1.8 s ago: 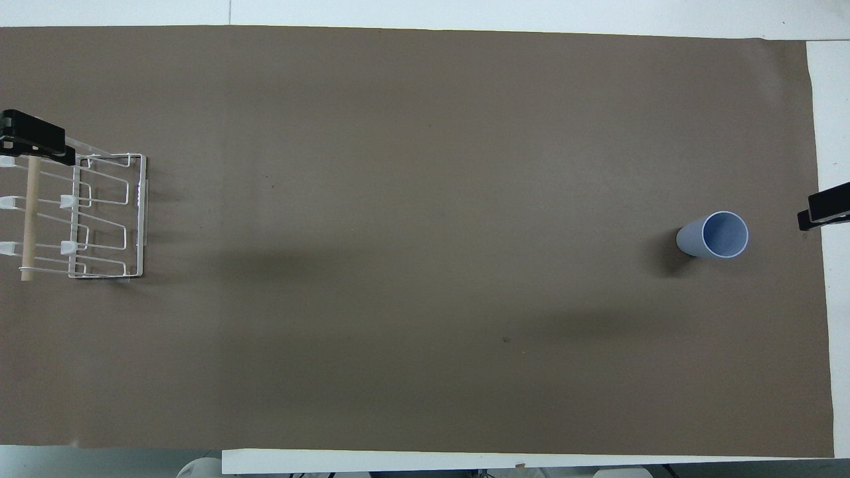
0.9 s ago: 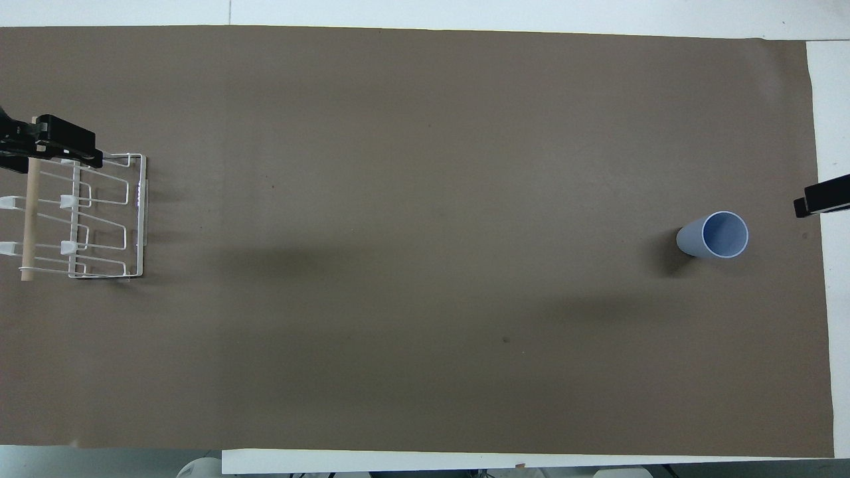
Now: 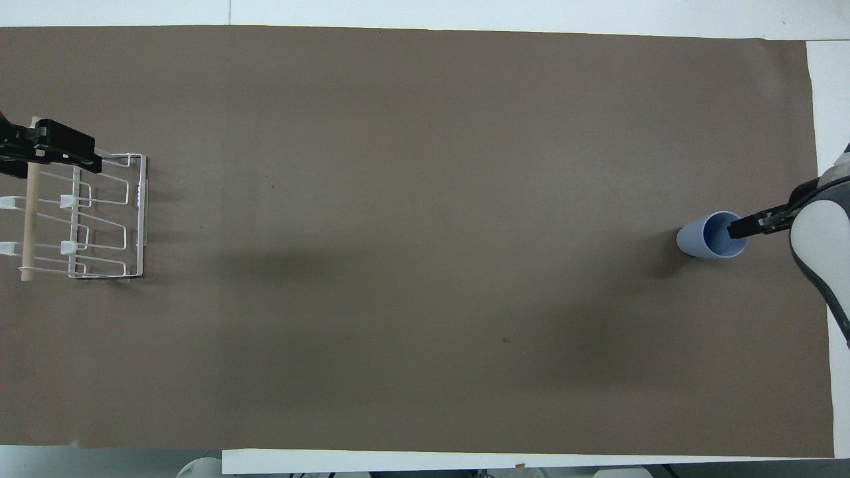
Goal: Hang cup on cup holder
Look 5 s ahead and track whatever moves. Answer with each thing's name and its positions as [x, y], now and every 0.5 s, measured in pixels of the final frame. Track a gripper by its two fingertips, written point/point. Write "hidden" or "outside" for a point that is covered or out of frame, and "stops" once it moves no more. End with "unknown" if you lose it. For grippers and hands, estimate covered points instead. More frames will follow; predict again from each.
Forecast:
blue plastic cup: [713, 235] [713, 235] [713, 235] [712, 235] [712, 235] [715, 240] [717, 234] [600, 196] [486, 186] [437, 189] [425, 198]
robot's left gripper: [92, 164]/[22, 170] [93, 165]/[23, 171] [92, 166]/[22, 172] [92, 166]/[22, 172] [92, 166]/[22, 172] [92, 166]/[22, 172] [92, 168]/[22, 174] [80, 178]/[9, 187] [170, 165]/[113, 208] [262, 149]/[236, 216] [297, 147]/[281, 219]
robot's right gripper: [773, 222]/[731, 232] [766, 223]/[728, 231] [755, 229]/[722, 236] [750, 234]/[722, 240] [743, 239]/[723, 243] [733, 240]/[731, 240] [737, 231]/[734, 231] [629, 202]/[627, 202] [511, 187]/[510, 186] [447, 207]/[446, 205] [445, 213]/[444, 211]

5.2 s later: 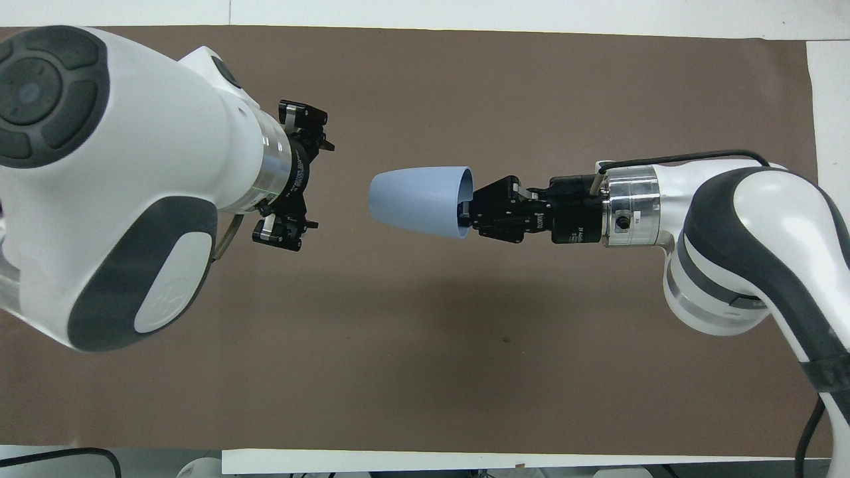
blue plastic cup: [422, 202] [417, 207] [417, 207] [417, 207] [417, 207] [418, 210] [419, 209] [420, 209] [421, 210] [383, 210] hidden
robot's left gripper: [327, 148]/[312, 219] [370, 140]/[358, 208] [375, 159]/[361, 226] [387, 169]/[372, 236] [420, 176]/[409, 248] [446, 177]/[438, 250] [447, 177]/[439, 240] [447, 176]/[438, 239] [448, 177]/[439, 240] [409, 180]/[396, 239] [248, 143]/[227, 195]
robot's right gripper: [439, 217]/[438, 216] [434, 223]/[433, 221] [434, 223]/[433, 221] [434, 223]/[433, 221] [434, 223]/[433, 222] [435, 225]/[434, 224] [435, 224]/[435, 223] [438, 226]/[434, 216] [495, 229]/[471, 210] [628, 217]/[587, 213] [766, 210]/[706, 215]

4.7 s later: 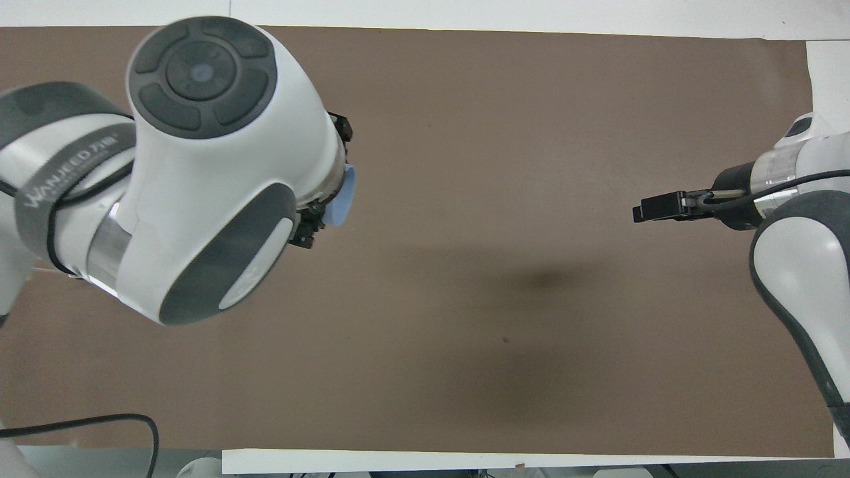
blue plastic cup: [316, 190] hidden hidden [42, 132] [42, 139] [50, 146] [63, 155] [79, 158] [92, 159] [93, 159] hidden
robot's left gripper: [331, 163]/[313, 219] [179, 143]/[155, 191] [80, 113]/[60, 160] [60, 121]/[41, 166] [51, 127]/[33, 171] [57, 132]/[40, 175] [72, 143]/[56, 184] [81, 137]/[64, 183] [88, 121]/[69, 168] [62, 94]/[39, 145] outside
robot's right gripper: [689, 213]/[639, 215] outside/[779, 209] outside/[795, 199] outside/[795, 210] stops

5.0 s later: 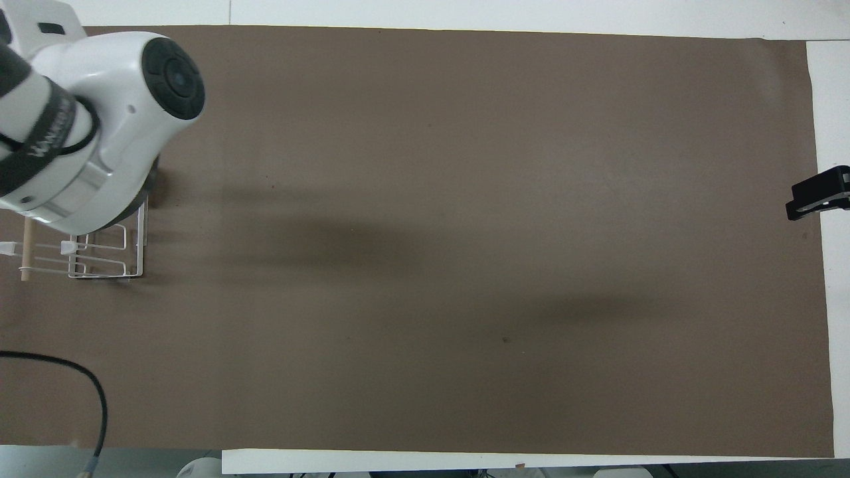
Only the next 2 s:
robot's left gripper: outside outside [27, 123]/outside [128, 166]/[61, 169] [134, 169]/[68, 169]

